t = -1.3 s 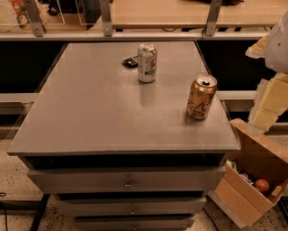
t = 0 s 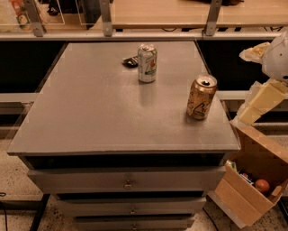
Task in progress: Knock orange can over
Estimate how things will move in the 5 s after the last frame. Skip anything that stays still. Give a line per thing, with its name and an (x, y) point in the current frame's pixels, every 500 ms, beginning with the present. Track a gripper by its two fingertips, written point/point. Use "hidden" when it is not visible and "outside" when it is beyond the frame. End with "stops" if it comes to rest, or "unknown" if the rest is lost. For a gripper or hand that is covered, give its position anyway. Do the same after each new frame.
robot gripper: (240, 55)/(234, 124) (242, 54)/(235, 122) (245, 55)/(235, 120) (246, 60)/(234, 119) (237, 67)/(228, 120) (228, 70)/(221, 119) (223, 70)/(215, 118) (217, 69)/(210, 117) (210, 71)/(203, 117) (205, 76)/(197, 111) (201, 80)/(191, 104)

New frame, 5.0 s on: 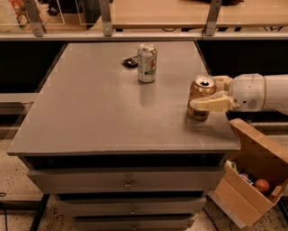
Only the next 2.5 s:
orange can: (201, 98) (200, 92) (196, 93) (193, 99) (194, 110) (195, 117)
robot gripper: (201, 80)/(191, 104) (195, 75)/(189, 102) (189, 76)/(187, 106) (181, 83)/(184, 116) (181, 98)/(188, 128) (184, 108)/(193, 135)

